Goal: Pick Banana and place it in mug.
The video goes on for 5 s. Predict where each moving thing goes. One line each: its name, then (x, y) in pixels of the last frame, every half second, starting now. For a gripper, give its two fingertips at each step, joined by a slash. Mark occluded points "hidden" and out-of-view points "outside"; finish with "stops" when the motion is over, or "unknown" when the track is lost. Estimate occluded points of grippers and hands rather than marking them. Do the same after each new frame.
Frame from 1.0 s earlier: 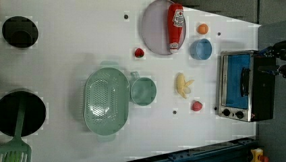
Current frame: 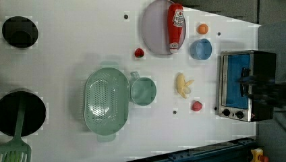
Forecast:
peeled toy banana: (183, 85) (183, 85) (183, 85) (183, 88) (199, 84) (216, 80) (242, 83) (222, 92) (183, 94) (160, 93) (154, 93)
black robot gripper: (238, 81)/(248, 95) (192, 97)/(205, 101) (182, 85)/(194, 87) (174, 93)/(186, 93) (189, 88)/(200, 89) (206, 84)/(215, 85) (232, 89)/(240, 89) (210, 98)/(220, 98) (171, 99)/(181, 98) (149, 95)/(159, 95) (144, 92)/(157, 97)

